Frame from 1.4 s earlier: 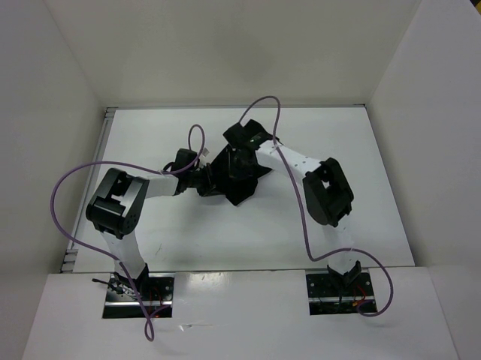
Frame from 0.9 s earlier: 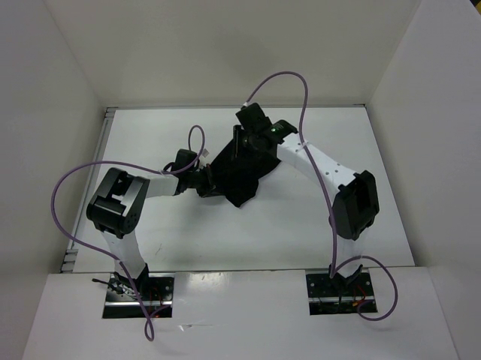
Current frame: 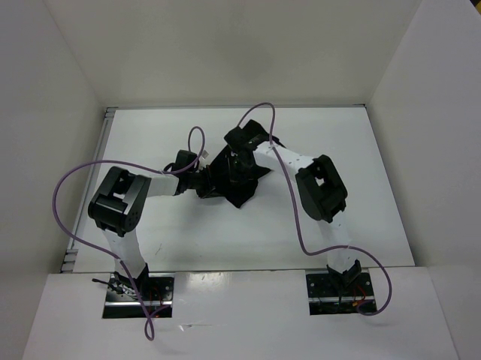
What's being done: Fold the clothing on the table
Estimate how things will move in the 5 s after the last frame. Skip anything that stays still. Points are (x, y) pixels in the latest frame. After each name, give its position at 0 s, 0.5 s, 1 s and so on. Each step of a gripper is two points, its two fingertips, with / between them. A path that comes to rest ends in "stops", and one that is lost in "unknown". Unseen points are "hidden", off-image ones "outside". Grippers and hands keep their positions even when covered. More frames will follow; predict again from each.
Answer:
robot's left gripper: (225, 194)/(225, 194) (226, 192)/(226, 192) (225, 194)/(226, 193) (216, 186)/(224, 182) (206, 180)/(214, 176) (202, 182)/(210, 178) (191, 177)/(198, 173) stops
robot's right gripper: (233, 187)/(233, 187) (236, 165)/(236, 165) (246, 159)/(255, 160) (233, 184)/(241, 184) (236, 190)/(236, 190) (229, 158)/(229, 158) (215, 178)/(223, 175) (223, 188)/(229, 184) (226, 194)/(231, 191) stops

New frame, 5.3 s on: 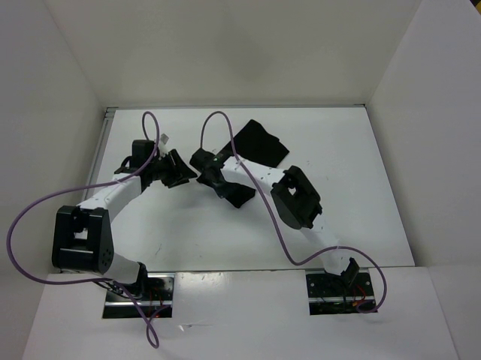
black cloth garment: (244, 164) (222, 156) (218, 172) (222, 187) (222, 188) (225, 188) (240, 175) (251, 169) (214, 125) (248, 189) (248, 189)
robot's left gripper: (189, 179)/(196, 175) (188, 181)/(195, 176) (187, 181)/(194, 176) (189, 183)/(196, 179) (191, 189)/(198, 184) (191, 189)/(198, 184) (191, 189)/(198, 184) (189, 188)/(196, 184) (188, 187)/(195, 183) (190, 185)/(197, 181) (209, 202)/(215, 198)
robot's right gripper: (231, 194)/(231, 194) (209, 120)/(209, 120) (250, 180)/(250, 180) (263, 206)/(276, 204) (257, 191)/(267, 192) (257, 205)/(257, 205) (270, 151)/(270, 151) (240, 143)/(240, 143) (242, 107)/(242, 107) (286, 211)/(286, 211) (288, 210)/(288, 210)

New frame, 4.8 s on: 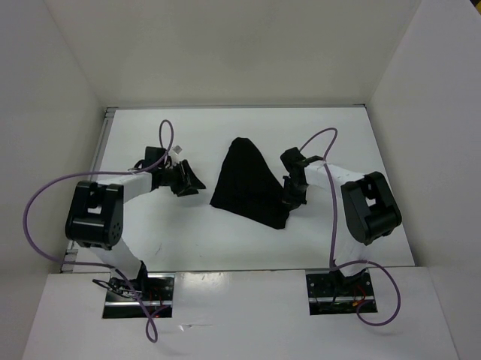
black cloth garment: (248, 189) (248, 189) (248, 189) (248, 189) (249, 189) (249, 189) (248, 186) (247, 159) (247, 126) (248, 163) (248, 173)
robot's left gripper: (199, 191)/(205, 187) (219, 203)/(220, 202) (219, 202)/(219, 202) (219, 203)/(219, 203) (220, 204)/(220, 204) (220, 205)/(220, 205) (220, 205)/(220, 205) (218, 132)/(218, 132) (209, 108)/(209, 108) (201, 134)/(201, 134) (215, 140)/(215, 140)
robot's right gripper: (288, 210)/(288, 210) (288, 209)/(288, 209) (282, 204)/(292, 207) (279, 217)/(288, 220) (274, 225)/(282, 227) (278, 220)/(287, 224) (279, 226)/(279, 226) (287, 147)/(287, 147) (297, 114)/(297, 114) (304, 138)/(304, 138) (283, 148)/(283, 148)

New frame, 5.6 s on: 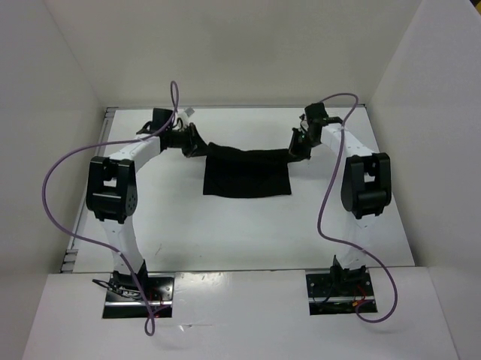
black cloth garment: (247, 173) (247, 180) (240, 187) (237, 193) (238, 195) (238, 194) (239, 191) stops
robot's left gripper: (213, 153)/(213, 153) (212, 181)/(212, 181) (207, 191)/(207, 191) (198, 198)/(203, 196) (209, 152)/(209, 152) (215, 179)/(215, 179) (211, 190)/(211, 190) (217, 151)/(217, 151) (233, 167)/(233, 167) (236, 170)/(236, 170) (238, 172)/(238, 172)
robot's right gripper: (285, 161)/(285, 161) (287, 183)/(287, 183) (278, 199)/(278, 199) (270, 216)/(274, 216) (268, 191)/(268, 191) (269, 203)/(269, 203) (269, 179)/(272, 179) (281, 178)/(292, 180) (277, 192)/(283, 193) (273, 196)/(277, 197) (274, 196)/(274, 196)

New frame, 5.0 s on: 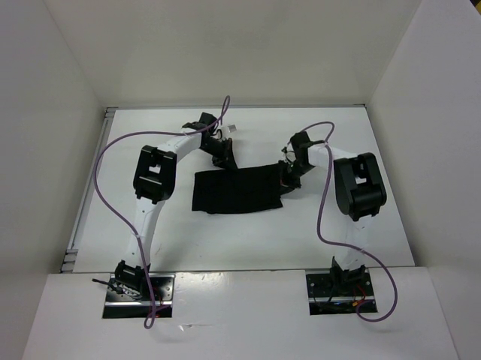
black cloth garment: (238, 190) (225, 191) (221, 191) (220, 193) (217, 196) (216, 196) (215, 197) (215, 199) stops
robot's left gripper: (238, 172)/(238, 172) (238, 172)/(238, 172) (219, 160)/(221, 160) (189, 182)/(189, 182) (198, 189)/(198, 189) (202, 190)/(202, 190) (202, 190)/(202, 190) (202, 190)/(202, 190) (202, 189)/(202, 189) (184, 177)/(184, 177) (206, 170)/(206, 170)
robot's right gripper: (275, 195)/(275, 195) (246, 170)/(246, 170) (243, 176)/(243, 176) (244, 176)/(244, 176) (225, 184)/(225, 184) (207, 191)/(207, 191) (204, 191)/(204, 191) (209, 197)/(209, 197) (197, 198)/(200, 197) (195, 190)/(198, 189) (221, 195)/(221, 195)

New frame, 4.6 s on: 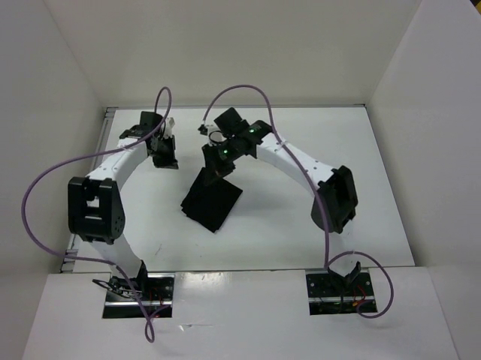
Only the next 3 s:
black cloth garment: (211, 200) (211, 200) (211, 200) (227, 195) (244, 188) stops
robot's left gripper: (178, 168)/(178, 168) (213, 178)/(213, 178) (204, 181)/(204, 181) (207, 185)/(207, 185) (221, 185)/(221, 185) (202, 146)/(212, 145) (190, 167)/(205, 166)
robot's right gripper: (206, 184)/(206, 184) (221, 196)/(221, 196) (229, 195)/(229, 195) (236, 187)/(236, 187) (259, 157)/(259, 157) (286, 140)/(300, 141) (296, 170)/(319, 173)

